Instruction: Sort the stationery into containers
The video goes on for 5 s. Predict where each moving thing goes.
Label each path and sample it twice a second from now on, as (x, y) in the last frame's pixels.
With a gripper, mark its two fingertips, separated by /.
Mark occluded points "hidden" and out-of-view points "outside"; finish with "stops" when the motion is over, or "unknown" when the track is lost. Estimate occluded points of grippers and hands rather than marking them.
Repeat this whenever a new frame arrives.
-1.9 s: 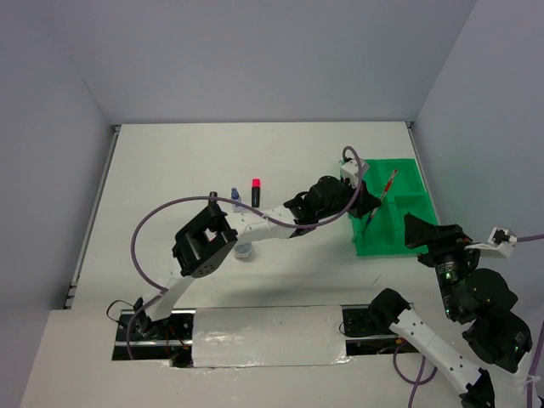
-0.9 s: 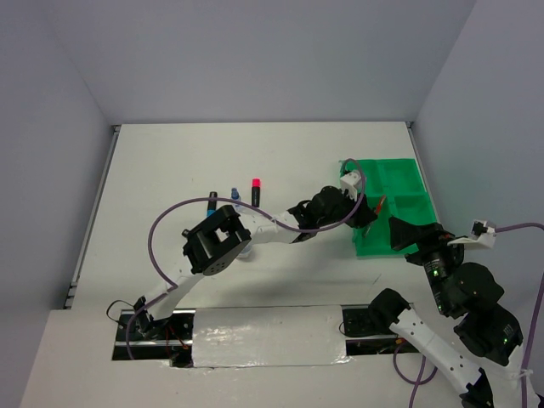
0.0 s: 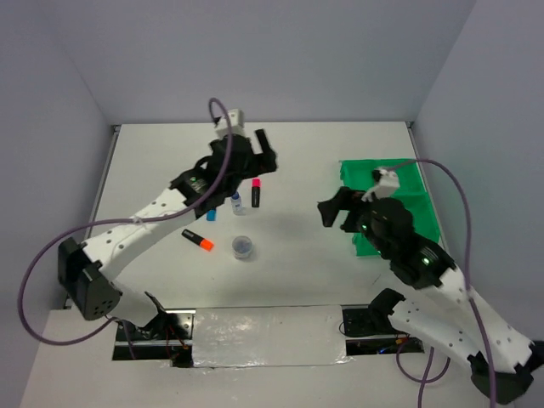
clear bottle with blue cap: (236, 201) (236, 201) (236, 201) (238, 198) (247, 183) (303, 143) hidden hidden hidden (359, 168) (359, 168)
robot's left gripper: (245, 159)/(275, 154) (147, 211)/(179, 200) (136, 222)/(169, 214) (145, 220)/(178, 216) (147, 220)/(180, 215) (146, 219)/(178, 215) (147, 219)/(180, 215) (148, 218)/(181, 214) (149, 219)/(181, 215) (142, 219)/(174, 213) (126, 221)/(158, 210)
robot's right gripper: (318, 204)/(346, 206) (254, 215)/(280, 208) (222, 203)/(243, 191) (229, 197)/(237, 193) (238, 194)/(244, 191) (328, 135)/(335, 135) (365, 145)/(372, 147) (361, 157)/(367, 159) (356, 156)/(371, 161) (302, 135)/(331, 139) (240, 186)/(264, 183)

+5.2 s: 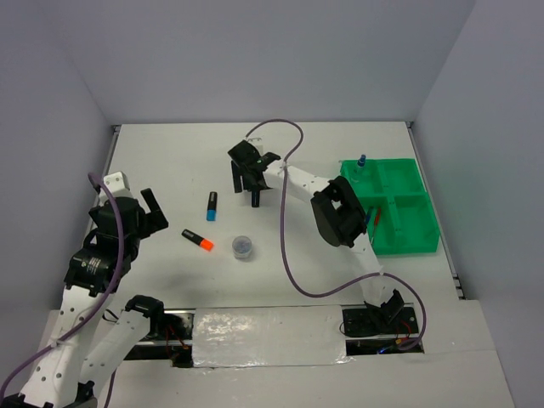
pink highlighter: (256, 193) (283, 166) (326, 140) (396, 170) (398, 175) (397, 181) (397, 182) (397, 182) (397, 182) (397, 182) hidden
blue highlighter: (212, 206) (212, 206) (212, 206) (212, 206) (212, 206) (212, 206) (212, 206) (212, 206) (221, 204) (230, 208) hidden
robot's right gripper: (242, 190)/(265, 187) (256, 193)/(257, 193) (341, 127)/(348, 129) (397, 167)/(403, 171) (395, 168)/(405, 174) (309, 144)/(337, 152) (200, 200)/(226, 197) (205, 210)/(224, 206) (218, 209)/(224, 207) (243, 210)/(250, 208) (372, 134)/(380, 137)

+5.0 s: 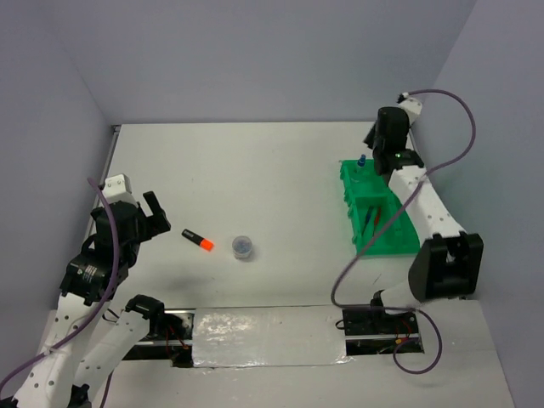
blue highlighter: hidden (404, 159) (398, 165) (392, 178) (392, 178) (392, 178) (392, 178) (392, 178) (392, 178) (392, 178) hidden
orange highlighter: (197, 240) (197, 240) (197, 240) (197, 240) (197, 240) (197, 240) (197, 240) (202, 242) (239, 216) (318, 148) (360, 162)
robot's left gripper: (130, 221)/(162, 211) (133, 220)/(165, 211) (134, 220)/(166, 212) (120, 226)/(152, 212) (100, 236)/(130, 215) (96, 237)/(126, 216) (98, 237)/(128, 216) (100, 235)/(130, 215) (101, 234)/(132, 214) (102, 233)/(133, 214) (105, 232)/(136, 214)
robot's right gripper: (372, 134)/(380, 137) (403, 161)/(410, 165) (393, 160)/(407, 167) (282, 159)/(302, 153) (210, 214)/(227, 196) (181, 248)/(192, 227) (188, 255)/(198, 234) (196, 243)/(200, 236) (217, 211)/(222, 206) (325, 145)/(333, 144) (358, 159)/(366, 160)

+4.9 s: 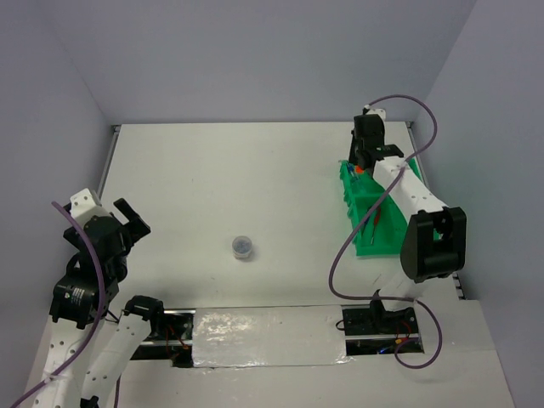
orange highlighter: (360, 161) (362, 164) (362, 164) (362, 164) (361, 166) (366, 166) (386, 167) (399, 171) (401, 180) (396, 181) (395, 181)
robot's right gripper: (356, 157)/(364, 158) (358, 160)/(366, 162) (357, 160)/(365, 162) (357, 160)/(365, 162) (357, 162)/(364, 163) (362, 161)/(370, 163) (383, 163)/(391, 166) (398, 165)/(405, 169) (390, 165)/(406, 174) (265, 191)/(291, 182) (229, 252)/(252, 235)

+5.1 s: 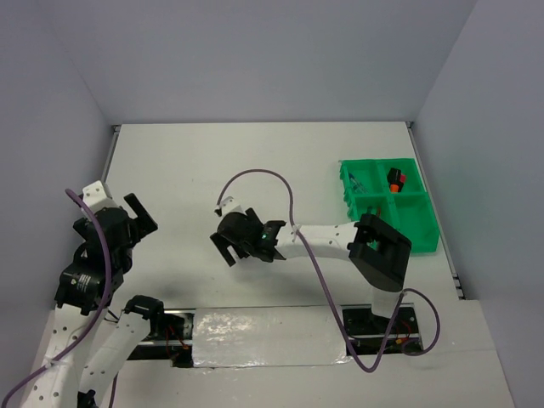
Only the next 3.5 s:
robot's left gripper: (113, 227)/(145, 212) (113, 227)/(145, 212) (112, 228)/(143, 212) (113, 227)/(144, 211) (120, 225)/(152, 211) (121, 224)/(154, 211) (119, 224)/(151, 210) (125, 167)/(156, 153)
robot's right gripper: (229, 252)/(252, 235) (231, 250)/(247, 239) (240, 249)/(256, 239) (379, 179)/(396, 191) (417, 212)/(430, 229) (408, 202)/(423, 220) (380, 178)/(404, 196) (342, 188)/(373, 194)

